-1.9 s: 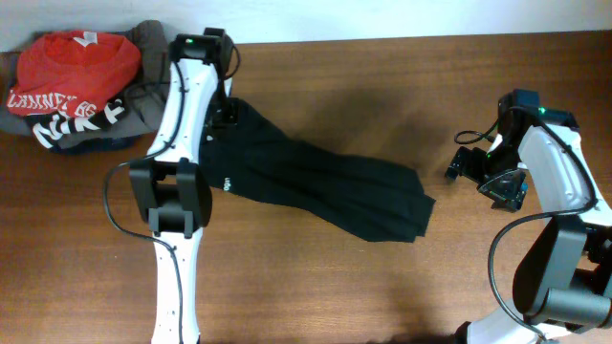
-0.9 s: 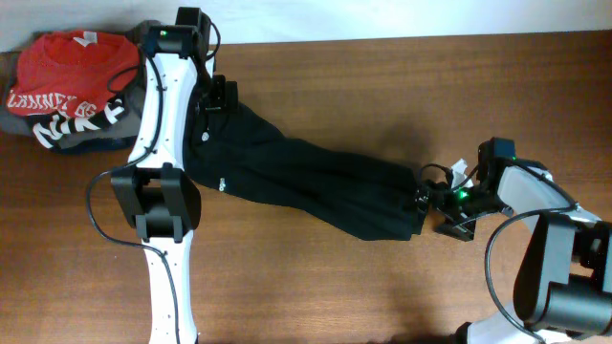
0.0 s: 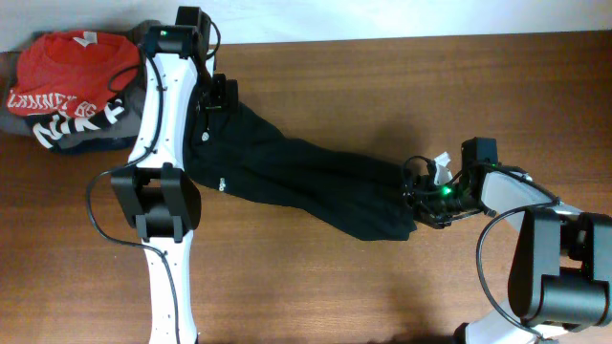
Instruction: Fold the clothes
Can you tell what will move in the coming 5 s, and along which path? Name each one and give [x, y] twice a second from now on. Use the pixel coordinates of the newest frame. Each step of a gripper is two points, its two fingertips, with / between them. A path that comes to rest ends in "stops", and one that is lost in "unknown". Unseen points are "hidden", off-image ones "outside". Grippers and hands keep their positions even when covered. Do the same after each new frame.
black garment with white logos: [300, 175] [309, 177] [346, 184] [367, 189] [361, 188] [360, 187] [360, 187] [360, 187] [360, 188] [363, 189] [369, 190]
robot's right gripper: [389, 200]/[407, 214] [398, 213]/[399, 213] [467, 230]/[468, 231] [487, 214]/[488, 215] [423, 190]/[438, 195] [451, 180]/[497, 199] [471, 194]/[501, 223] [457, 202]/[476, 230] [450, 221]/[452, 226] [469, 225]/[469, 226] [484, 217]/[484, 217]

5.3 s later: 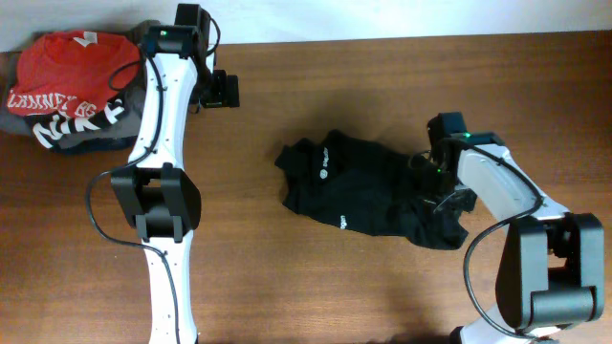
robot's right gripper: [442, 206]/[443, 206] [481, 204]/[481, 204] [462, 190]/[463, 190] [407, 186]/[423, 188] [399, 159]/[423, 165] [402, 181]/[402, 181] [392, 188]/[392, 188] [427, 172]/[428, 173] [399, 184]/[399, 184] [388, 183]/[389, 183] [373, 183]/[373, 183]

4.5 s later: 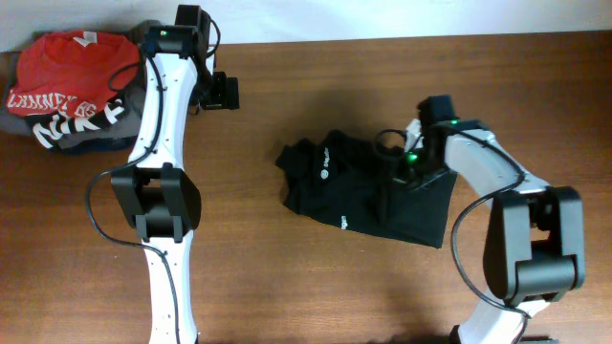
black garment with white logos: [367, 189] [367, 189] [367, 189] [367, 189] [367, 189] [368, 189] [369, 189] [370, 189] [320, 156] [304, 145] [312, 140]
robot's left gripper: [187, 111]/[231, 107] [187, 111]/[231, 107] [195, 108]/[237, 105] [245, 141]/[276, 137] [266, 160]/[290, 148] [296, 167]/[319, 159] [308, 167]/[331, 161] [322, 171]/[322, 170] [264, 140]/[265, 139] [249, 123]/[251, 123] [275, 108]/[277, 108]
robot's right gripper: [385, 182]/[385, 183] [377, 180]/[377, 180] [412, 153]/[454, 169] [421, 154]/[463, 170] [421, 153]/[463, 170] [421, 154]/[464, 170] [421, 154]/[464, 170] [420, 158]/[463, 173] [420, 158]/[463, 173] [420, 157]/[463, 173] [411, 163]/[450, 179]

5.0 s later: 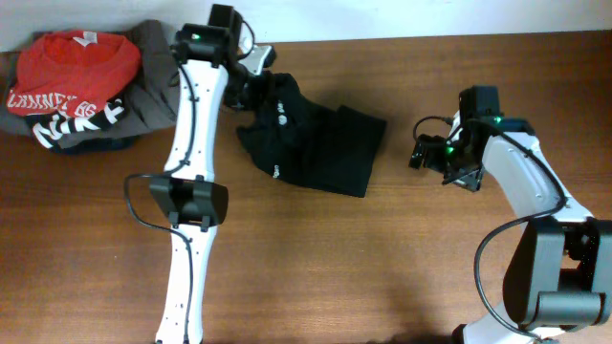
black garment with white logos: [312, 140] [335, 147] [359, 155] [369, 162] [373, 164] [375, 165] [375, 163] [375, 163] [378, 166] [384, 171] [385, 172]
robot's left gripper: [275, 108]/[277, 108] [322, 123]/[324, 123] [356, 127]/[359, 128] [367, 135]/[382, 141] [383, 144]/[402, 151] [405, 157]/[424, 165] [279, 66]/[315, 74] [231, 93]/[267, 93] stops
robot's right gripper: [411, 163]/[450, 179] [398, 170]/[435, 186] [397, 166]/[434, 183] [398, 168]/[434, 184] [432, 168]/[467, 192] [444, 144]/[476, 168] [420, 135]/[450, 155] [386, 146]/[405, 152] [411, 169]/[411, 169] [420, 188]/[430, 193] [422, 180]/[461, 197]

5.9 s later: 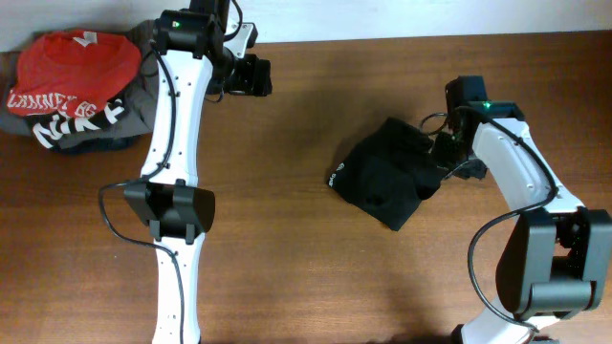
black garment with white logos: [386, 173] [386, 173] [386, 173] [387, 175] [388, 178] [388, 180] [388, 180] [388, 180] [390, 179] [403, 173] [401, 173]
robot's right gripper: [449, 168]/[455, 170] [433, 169]/[456, 177] [392, 183]/[426, 188] [398, 194]/[398, 194] [413, 208]/[415, 208] [414, 204]/[450, 210] [405, 168]/[438, 178] [393, 161]/[418, 171] [413, 152]/[413, 152] [439, 147]/[445, 149] [436, 165]/[465, 175]

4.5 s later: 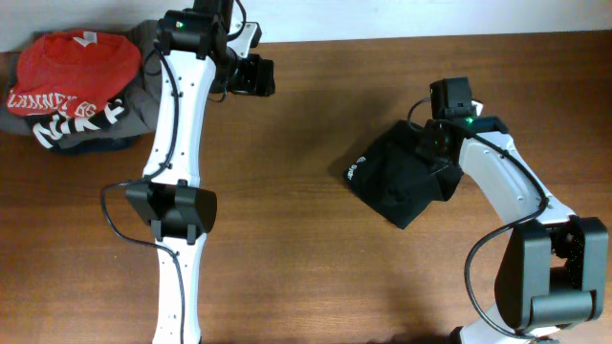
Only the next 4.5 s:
robot's right gripper: [439, 147]/[445, 149] [436, 165]/[465, 175] [407, 160]/[447, 161] [397, 181]/[426, 179] [407, 183]/[420, 183] [405, 191]/[423, 191] [409, 192]/[411, 193] [412, 214]/[413, 214] [417, 232]/[434, 235] [413, 200]/[438, 206]

